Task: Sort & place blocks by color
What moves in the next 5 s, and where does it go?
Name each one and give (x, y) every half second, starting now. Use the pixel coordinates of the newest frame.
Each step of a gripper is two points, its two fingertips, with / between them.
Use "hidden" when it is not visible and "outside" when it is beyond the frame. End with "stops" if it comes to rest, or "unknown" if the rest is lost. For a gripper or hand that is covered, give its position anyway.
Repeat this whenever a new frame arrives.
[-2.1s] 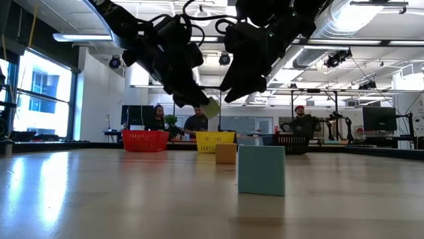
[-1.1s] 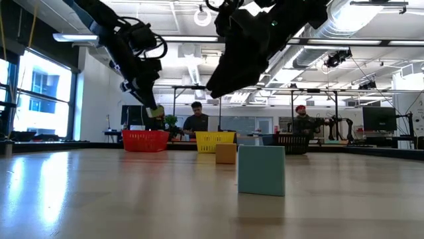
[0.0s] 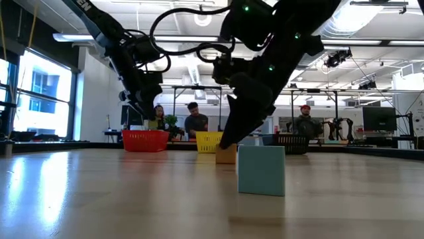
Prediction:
orange cube: (226, 153) (222, 153) (225, 143) (230, 131) (244, 120) (271, 114) (286, 121) hidden hidden hidden hidden
robot's left gripper: (146, 115)/(151, 116) (146, 115)/(152, 116) (144, 102)/(150, 103) (142, 96)/(146, 95) (140, 98)/(141, 97) (124, 100)/(119, 96) (93, 99)/(80, 92) (42, 118)/(32, 114) outside outside outside
robot's right gripper: (221, 147)/(226, 147) (226, 157)/(229, 157) (220, 156)/(223, 158) (221, 150)/(224, 151) (243, 116)/(247, 116) (270, 119)/(275, 118) (284, 126)/(289, 124) (279, 124)/(288, 121) (268, 120)/(279, 119) (257, 119)/(266, 122) (251, 113)/(255, 117)

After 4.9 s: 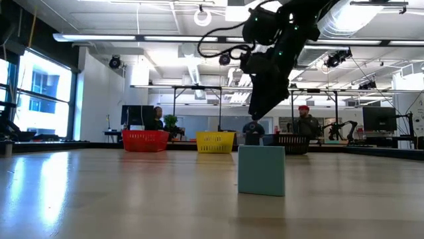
long flat yellow block: hidden hidden hidden hidden (91, 97) (130, 78) (152, 84) (151, 111) (150, 123) hidden hidden
robot's left gripper: outside outside outside outside (83, 112)/(88, 111) (132, 76)/(137, 76) (148, 80)/(153, 80) (150, 107)/(155, 107) (147, 120)/(152, 121) (151, 118)/(160, 119) (166, 114)/(173, 108)
robot's right gripper: (250, 114)/(256, 118) (254, 108)/(255, 114) (256, 107)/(256, 113) (267, 95)/(259, 105) (260, 80)/(248, 92) (231, 56)/(224, 72) (214, 62)/(217, 73) (213, 62)/(218, 75) (214, 57)/(219, 75) (231, 40)/(230, 66) (250, 12)/(235, 45)

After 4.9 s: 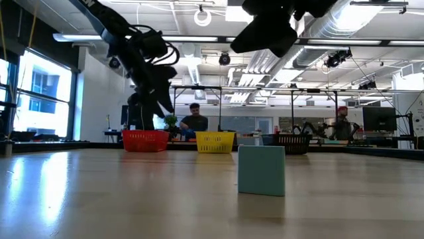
teal cube: (261, 171) (261, 171) (261, 171) (261, 171) (261, 171) (262, 171) (261, 171) (228, 166) (201, 153) (186, 139) (189, 128)
robot's left gripper: (162, 114)/(170, 110) (163, 117)/(168, 109) (159, 93)/(158, 80) (156, 75)/(156, 60) (156, 76)/(157, 60) (158, 78)/(159, 64) (158, 78)/(159, 66) (160, 80)/(160, 71) (159, 82)/(162, 83) (156, 82)/(159, 85) (155, 83)/(159, 86)
robot's right gripper: (243, 16)/(234, 48) (266, 31)/(236, 46) (254, 54)/(220, 62) (277, 71)/(228, 75) (290, 135)/(235, 130) (290, 175)/(233, 163) (283, 188)/(250, 183) (236, 178)/(222, 175) (204, 163)/(201, 163) (185, 147)/(186, 147) (184, 140)/(189, 139)

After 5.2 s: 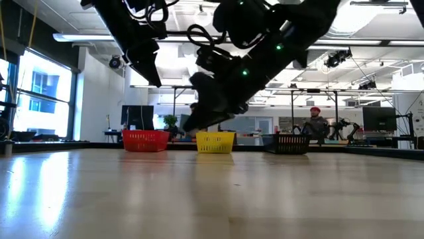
teal cube: (189, 124) (202, 119) (214, 115) (217, 119) (213, 129) (209, 139) (207, 143) stops
robot's left gripper: (155, 83)/(159, 86) (145, 97)/(148, 101) (144, 101)/(148, 103) (146, 102)/(150, 102) (146, 100)/(149, 98) (140, 96)/(139, 93) (140, 95)/(137, 93) (140, 95)/(137, 93) (140, 95)/(137, 93) (142, 94)/(142, 91) (155, 85)/(158, 78)
robot's right gripper: (186, 128)/(191, 128) (196, 113)/(201, 113) (210, 114)/(215, 114) (218, 118)/(223, 119) (217, 121)/(222, 123) (218, 121)/(224, 124) (211, 110)/(221, 116) (223, 87)/(232, 96) (268, 70)/(275, 85) (348, 36)/(347, 65) outside

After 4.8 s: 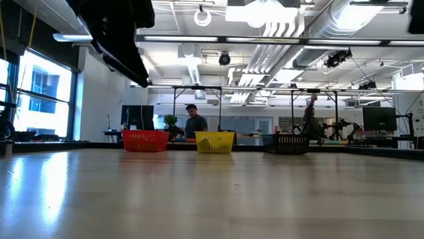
teal block: hidden hidden hidden hidden hidden hidden (346, 133) (303, 123) (249, 110) (218, 114) (221, 140)
robot's left gripper: (150, 89)/(151, 84) (162, 80)/(168, 69) (164, 78)/(170, 67) (166, 76)/(172, 65) (167, 75)/(173, 64) (165, 76)/(168, 69) (162, 43)/(159, 31) (127, 12)/outside (110, 28)/(95, 9) (107, 61)/(96, 49) (105, 67)/(94, 56)
robot's right gripper: outside outside outside outside outside outside (396, 148)/(398, 154) (209, 105)/(214, 111) (196, 88)/(201, 92) (210, 117)/(216, 119) (206, 115)/(218, 122)

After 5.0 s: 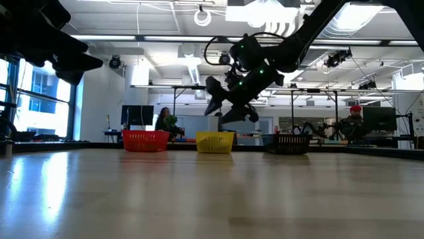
robot's left gripper: (105, 67)/(94, 56) (98, 38)/(81, 25) (94, 31)/(78, 19) (90, 20)/(70, 4) (90, 20)/(70, 7) (102, 32)/(93, 26) (108, 53)/(105, 51) (108, 58)/(103, 52) stops
robot's right gripper: (206, 115)/(218, 122) (200, 57)/(206, 70) outside/(248, 4) outside/(298, 18) (326, 44)/(319, 62) (335, 48)/(328, 63) (333, 68)/(333, 78) stops

